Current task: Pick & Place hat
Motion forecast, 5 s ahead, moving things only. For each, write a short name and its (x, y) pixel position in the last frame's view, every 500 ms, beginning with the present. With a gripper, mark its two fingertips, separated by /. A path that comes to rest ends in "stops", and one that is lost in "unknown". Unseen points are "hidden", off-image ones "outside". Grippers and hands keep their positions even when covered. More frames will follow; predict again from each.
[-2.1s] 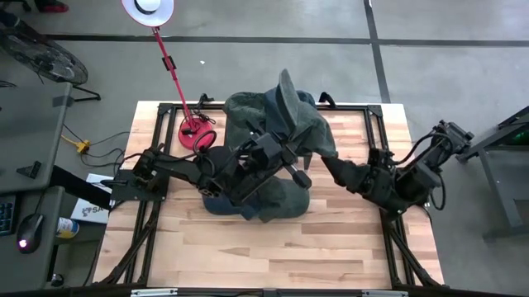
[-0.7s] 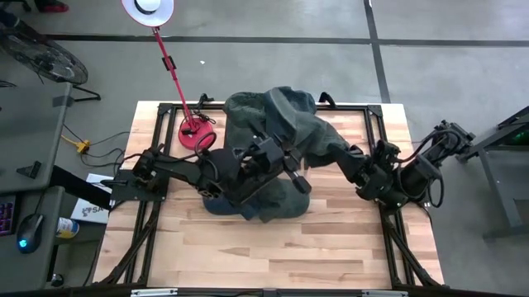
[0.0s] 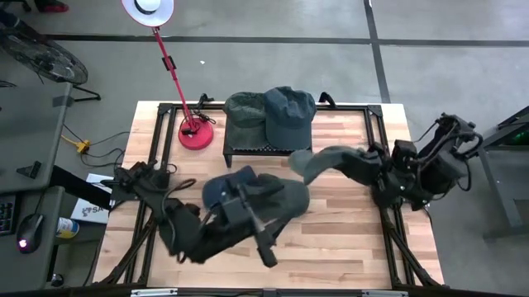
green baseball cap: (331, 164) (327, 228) (351, 248) (370, 256) (374, 253) (364, 232) (356, 230) (348, 235) (340, 239) (324, 229) (322, 227)
robot's left gripper: (287, 184)/(300, 208) (288, 191)/(300, 211) (300, 204)/(307, 223) (300, 207)/(307, 226) (300, 209)/(306, 228) (299, 206)/(306, 224) (303, 193)/(311, 210) (306, 198)/(310, 217) (314, 190)/(316, 210) (319, 198)/(318, 218) (322, 200)/(319, 219)
robot's right gripper: (344, 154)/(344, 154) (332, 216)/(332, 216) (354, 257)/(354, 257) (381, 262)/(381, 262) (378, 244)/(378, 244) (369, 227)/(369, 227) (360, 232)/(360, 232) (350, 248)/(350, 248) (344, 244)/(344, 244) (335, 233)/(335, 233) (333, 230)/(333, 230)

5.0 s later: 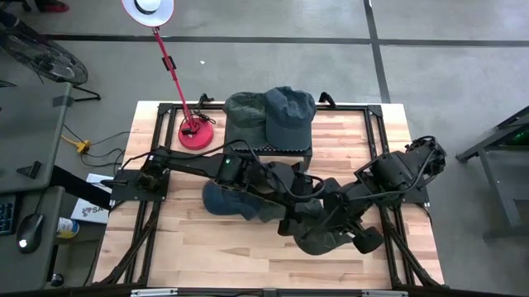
green baseball cap: (322, 227) (324, 229) (325, 227) (326, 225) (326, 223) (324, 221) (323, 222) (319, 220) (315, 186) (291, 140) (254, 119)
robot's left gripper: (322, 200)/(319, 219) (322, 199)/(319, 219) (322, 206)/(320, 226) (328, 203)/(326, 223) (330, 207)/(327, 228) (329, 212)/(328, 225) (326, 219)/(326, 220) (325, 215)/(325, 215) (319, 174)/(319, 174) (285, 121)/(285, 121) (241, 89)/(242, 89)
robot's right gripper: (333, 230)/(333, 230) (332, 230)/(332, 230) (332, 229)/(332, 229) (332, 227)/(332, 227) (332, 228)/(332, 228) (330, 226)/(330, 226) (330, 225)/(330, 225) (336, 221)/(332, 212) (357, 178)/(354, 165) (365, 151)/(364, 137) (359, 140)/(361, 127)

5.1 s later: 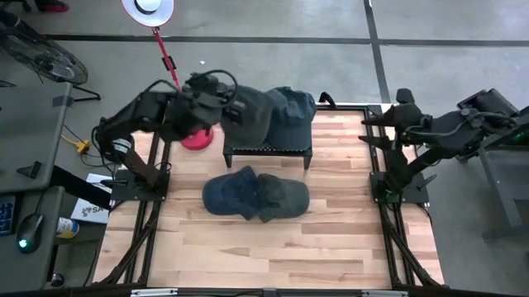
robot's left gripper: (235, 90)/(236, 91) (225, 83)/(225, 83) (235, 84)/(236, 84) (243, 90)/(243, 90) (243, 91)/(243, 91) (241, 88)/(242, 88) (241, 88)/(242, 88) (250, 88)/(251, 88) (250, 89)/(257, 90) (251, 91)/(259, 94) (248, 86)/(257, 89)
robot's right gripper: (358, 138)/(361, 124) (355, 132)/(360, 119) (355, 129)/(360, 116) stops

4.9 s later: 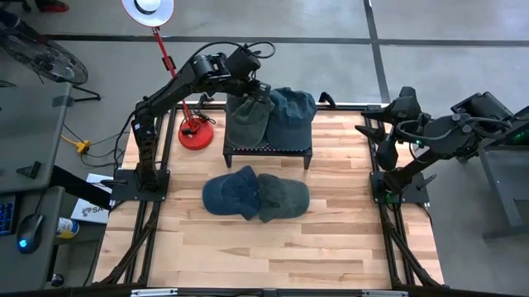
blue baseball cap: (233, 194) (233, 194) (233, 194) (233, 194) (233, 194) (233, 194) (235, 192) (239, 192) (244, 193) (252, 195) (263, 200)
green baseball cap: (281, 198) (281, 198) (281, 198) (281, 198) (281, 198) (281, 198) (282, 198) (285, 198) (292, 197) (298, 198) (304, 202)
robot's left gripper: (248, 86)/(257, 89) (246, 97)/(254, 103) (244, 139)/(249, 149) (231, 170)/(239, 177) (218, 192)/(226, 195) (201, 199)/(210, 198) (201, 199)/(209, 198) (210, 199)/(217, 200) (216, 200)/(222, 201) (222, 203)/(222, 203) (231, 216)/(231, 216)
robot's right gripper: (355, 127)/(361, 115) (355, 129)/(360, 117) (355, 133)/(359, 120) (356, 152)/(357, 139) (357, 157)/(357, 143) (356, 156)/(357, 143) (356, 153)/(357, 140) (355, 148)/(357, 135) (355, 144)/(357, 131) (355, 144)/(357, 131) (355, 148)/(357, 135)

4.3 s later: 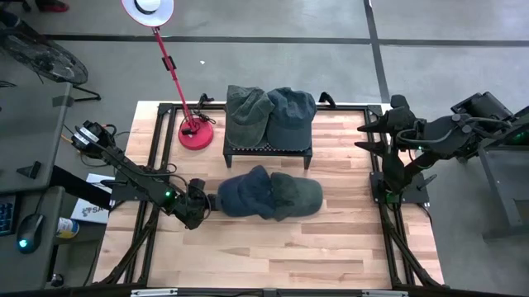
blue baseball cap: (247, 193) (258, 198) (270, 202) (282, 196) (278, 148) (278, 134) (278, 134) (277, 131) (278, 126) (282, 125) (285, 128)
green baseball cap: (295, 196) (302, 200) (308, 204) (313, 207) stops
robot's left gripper: (220, 202)/(222, 202) (228, 210)/(228, 210) (239, 219)/(239, 219) (246, 205)/(246, 205) (239, 170)/(239, 170) (236, 160)/(236, 160) (235, 159)/(235, 159) (235, 158)/(235, 158) (233, 152)/(233, 152) (233, 153)/(233, 153) (233, 153)/(235, 158)
robot's right gripper: (355, 144)/(357, 131) (355, 148)/(357, 135) (354, 153)/(355, 140) (350, 155)/(351, 142) (339, 155)/(342, 142) (327, 141)/(330, 128) (312, 143)/(316, 122) (307, 139)/(310, 123) (310, 134)/(311, 127) (320, 130)/(320, 128) (320, 129)/(320, 128)

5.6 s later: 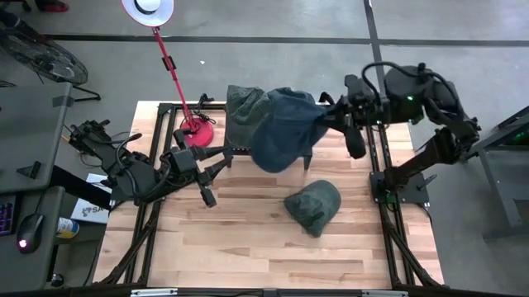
blue baseball cap: (288, 133) (291, 131) (294, 129) (292, 123) (291, 117) (290, 116) stops
robot's right gripper: (313, 120)/(313, 119) (306, 116)/(306, 115) (308, 114)/(307, 112) (304, 108)/(304, 107) (298, 100)/(298, 99) (294, 92)/(294, 91) (289, 92)/(289, 91) (289, 89)/(289, 88) (289, 90)/(290, 85) (295, 88)/(297, 78) (315, 90)/(318, 77)

